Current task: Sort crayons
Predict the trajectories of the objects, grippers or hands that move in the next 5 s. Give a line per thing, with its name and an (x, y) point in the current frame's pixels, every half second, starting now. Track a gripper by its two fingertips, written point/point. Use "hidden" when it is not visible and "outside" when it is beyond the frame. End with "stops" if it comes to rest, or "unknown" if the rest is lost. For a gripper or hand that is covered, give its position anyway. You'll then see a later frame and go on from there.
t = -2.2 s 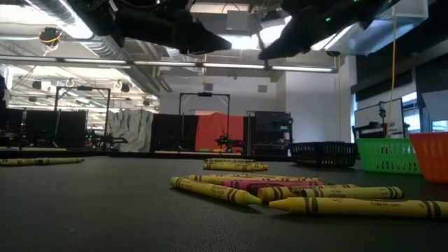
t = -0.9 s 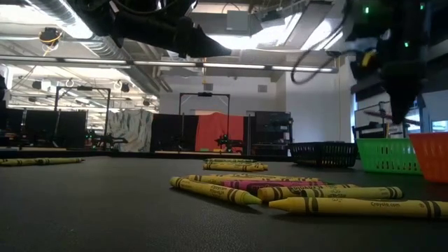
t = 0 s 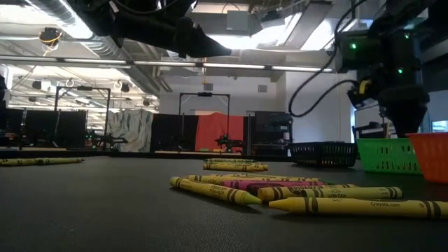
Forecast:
yellow crayon: (60, 160) (60, 160) (60, 160) (60, 160) (60, 160) (61, 160) (72, 156) (121, 135) (171, 114) (200, 83) (229, 51)
left gripper: (232, 50)/(230, 54) (216, 76)/(214, 79) (142, 116)/(140, 118) (107, 136)/(103, 135) (79, 152)/(76, 150) (85, 158)/(82, 157) (98, 158)/(96, 157) (142, 131)/(140, 132) (186, 104)/(183, 106) (210, 69)/(208, 71) (234, 33)/(232, 36)
right gripper: (404, 143)/(400, 141) (300, 100)/(302, 102) (247, 70)/(249, 74) (251, 79)/(253, 82) (253, 85)/(256, 89) (253, 85)/(256, 88) (253, 85)/(255, 88) (253, 85)/(255, 88) (253, 85)/(255, 88) (237, 71)/(238, 75) (221, 57)/(222, 62)

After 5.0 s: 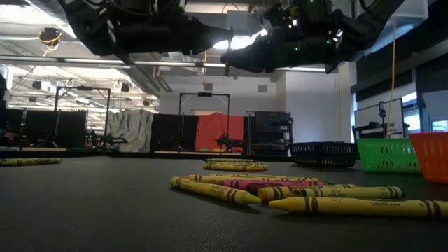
yellow crayon: (229, 51) (231, 55) (259, 53) (318, 74) (361, 97) (330, 96) (325, 104) (320, 113) (317, 125) (350, 101) (418, 79)
left gripper: (234, 33)/(232, 36) (235, 36)/(234, 39) (234, 53)/(232, 57) (230, 67)/(228, 70) (230, 67)/(228, 70) (230, 67)/(228, 70) (223, 75)/(222, 78) (217, 83)/(215, 86) (214, 88)/(212, 92) (220, 87)/(218, 90) (226, 78)/(223, 82)
right gripper: (221, 57)/(222, 62) (222, 59)/(223, 63) (251, 59)/(253, 63) (313, 81)/(315, 84) (359, 107)/(357, 105) (328, 105)/(326, 102) (323, 113)/(321, 110) (318, 121)/(316, 118) (316, 132)/(314, 130) (350, 111)/(347, 109) (427, 96)/(422, 94)

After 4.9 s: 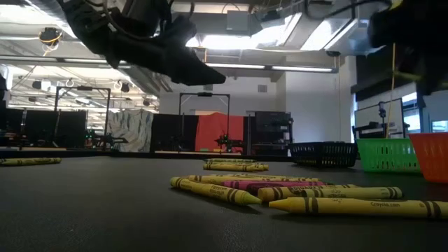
yellow-green crayon: (32, 161) (32, 161) (32, 161) (32, 161) (32, 161) (32, 161) (35, 161) (48, 158) (68, 152) (119, 119) (185, 70)
yellow crayon: (34, 161) (34, 161) (34, 161) (34, 161) (34, 161) (34, 161) (37, 161) (39, 161) (40, 161) (44, 161) (45, 161)
left gripper: (226, 78)/(223, 83) (225, 75)/(223, 80) (224, 78)/(222, 84) (184, 94)/(182, 98) (139, 112)/(138, 114) (69, 142)/(78, 140) (43, 161)/(50, 158) (54, 162)/(57, 159) (70, 155)/(72, 152) (124, 119)/(125, 118) (189, 68)/(188, 70)
right gripper: (427, 96)/(422, 94) outside outside outside (292, 51)/(294, 57) (272, 46)/(274, 52) (265, 43)/(266, 49) (266, 49)/(268, 55) (269, 61)/(270, 66) (269, 62)/(270, 67) (263, 53)/(264, 59)

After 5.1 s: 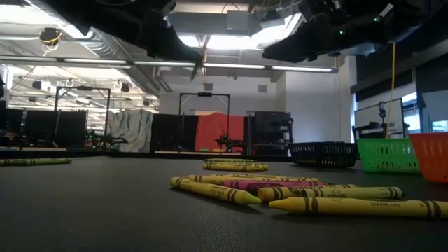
yellow-green crayon: (199, 60) (229, 51) (230, 50) (238, 58) (280, 99) (309, 127) (319, 138) hidden hidden hidden hidden
left gripper: (202, 57)/(201, 61) (232, 50)/(231, 54) (234, 48)/(232, 53) (234, 53)/(232, 57) (230, 70)/(228, 74) (230, 71)/(228, 75) (230, 71)/(228, 76) (214, 89)/(211, 92) (152, 126)/(151, 127) (85, 148)/(89, 145) (68, 159)/(72, 157)
right gripper: (262, 51)/(263, 57) (246, 36)/(244, 44) (227, 34)/(227, 41) (232, 43)/(234, 48) (270, 89)/(272, 92) (297, 120)/(300, 122) (295, 123)/(299, 126) (271, 101)/(276, 106) (260, 88)/(266, 94) stops

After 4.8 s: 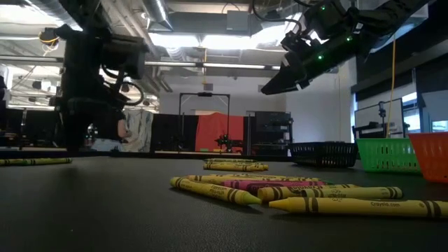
yellow crayon: (45, 161) (45, 161) (75, 154) (105, 146) (142, 129) (203, 69) (222, 48) (225, 48) (273, 55) (348, 60) (407, 67)
yellow crayon: (13, 162) (13, 162) (20, 163) (28, 163) (38, 163) (58, 165) (68, 166) (73, 167) stops
left gripper: (71, 155)/(76, 153) (63, 165)/(66, 162) (92, 153)/(95, 150) (121, 141)/(124, 138) (156, 118)/(158, 116) (212, 51)/(211, 54) (228, 29)/(227, 34) (229, 29)/(227, 34) (224, 44)/(221, 50) (218, 58)/(216, 64) (215, 67)/(213, 72)
right gripper: (261, 89)/(266, 94) (261, 89)/(266, 94) (259, 87)/(263, 94) (257, 85)/(259, 93) (252, 78)/(253, 87) (238, 51)/(234, 62) (218, 41)/(215, 51) (212, 48)/(213, 53) (266, 61)/(265, 63) (349, 74)/(345, 73) (420, 88)/(413, 86)

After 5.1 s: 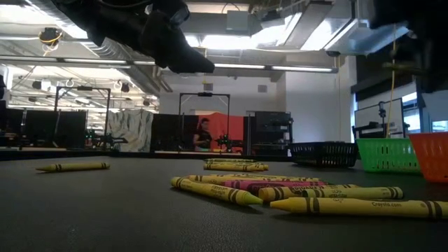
left gripper: (215, 67)/(213, 72) (218, 58)/(216, 64) (219, 57)/(217, 62) (219, 57)/(217, 62) (221, 53)/(219, 58) (222, 49)/(221, 54) (224, 44)/(223, 49) (196, 84)/(194, 88) (129, 142)/(129, 142) (88, 156)/(92, 153) (84, 164)/(88, 161)
right gripper: (430, 91)/(423, 89) outside outside outside outside outside outside outside (314, 41)/(318, 46) (278, 47)/(282, 52) (270, 42)/(275, 47)

